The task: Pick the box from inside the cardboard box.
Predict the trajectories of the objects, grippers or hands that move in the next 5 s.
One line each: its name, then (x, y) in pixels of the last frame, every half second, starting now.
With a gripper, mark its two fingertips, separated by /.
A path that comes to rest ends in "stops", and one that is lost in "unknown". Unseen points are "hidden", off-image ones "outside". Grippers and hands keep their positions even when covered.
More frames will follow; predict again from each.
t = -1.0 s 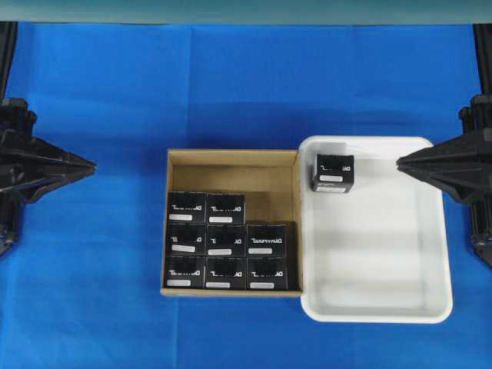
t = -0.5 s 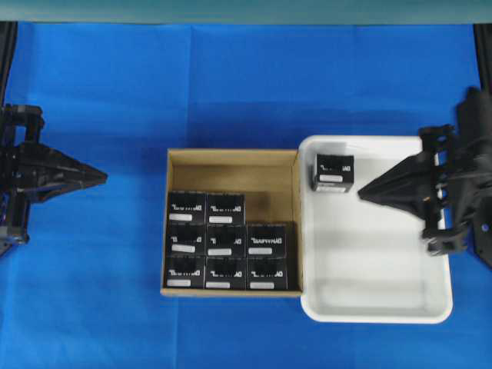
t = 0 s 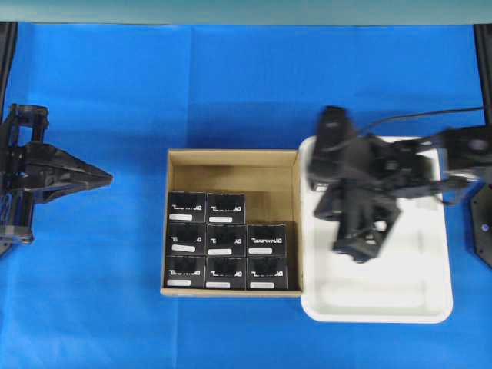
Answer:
small black box with white label: (225, 208) (225, 208) (225, 208) (225, 208) (225, 208) (225, 208) (225, 208) (227, 201) (228, 198) (227, 201) (227, 204)
robot's left gripper: (98, 170)/(98, 170) (99, 172)/(99, 172) (99, 172)/(99, 172) (99, 175)/(99, 175) (98, 182)/(98, 182) stops
robot's right gripper: (316, 218)/(317, 215) (267, 211)/(267, 208) (237, 208)/(238, 175) (223, 221)/(221, 171) (219, 225)/(218, 177) (220, 227)/(220, 180) (220, 225)/(220, 178) (221, 208)/(223, 162) (222, 213)/(223, 166) (218, 224)/(217, 176) (219, 226)/(216, 180)

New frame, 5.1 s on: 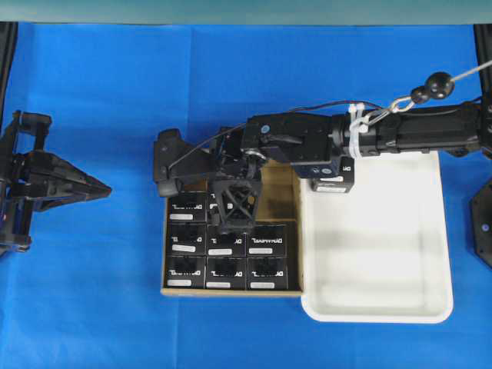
small black box with white label: (227, 205) (227, 204) (253, 173) (292, 144) (357, 151) (384, 161) (384, 169) (379, 172) (376, 173) stops
robot's right gripper: (220, 227)/(217, 180) (218, 216)/(216, 187) (226, 205)/(224, 174) (285, 161)/(284, 127) (350, 171)/(349, 138) (386, 179)/(385, 147) (380, 185)/(378, 155) (372, 189)/(371, 159) (370, 191)/(368, 162) (370, 192)/(368, 163) (369, 200)/(366, 155)

